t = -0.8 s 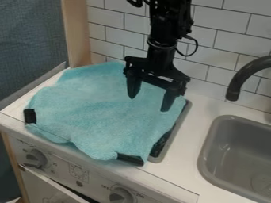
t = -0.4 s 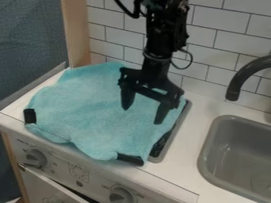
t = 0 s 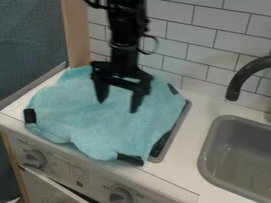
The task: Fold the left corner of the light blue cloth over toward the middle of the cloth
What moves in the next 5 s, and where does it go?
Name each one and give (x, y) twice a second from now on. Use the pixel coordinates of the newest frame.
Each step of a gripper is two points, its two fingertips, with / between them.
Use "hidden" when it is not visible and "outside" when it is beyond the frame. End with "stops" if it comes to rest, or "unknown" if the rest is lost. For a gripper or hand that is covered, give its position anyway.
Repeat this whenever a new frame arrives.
black robot gripper: (101, 103)/(133, 113) (61, 97)/(93, 105) (33, 97)/(65, 101) (21, 104)/(53, 105) (17, 109)/(47, 109) (18, 113)/(48, 113) (24, 113)/(42, 112) (28, 113)/(37, 111) (29, 114)/(35, 112) (33, 104)/(39, 102) (45, 85)/(50, 83)

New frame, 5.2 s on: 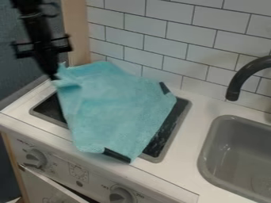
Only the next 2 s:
light blue cloth: (113, 108) (120, 108) (123, 107) stops
black robot gripper: (50, 76)/(55, 75) (88, 77)/(93, 75) (110, 89)/(115, 88) (107, 86)/(121, 86) (103, 83)/(128, 84)

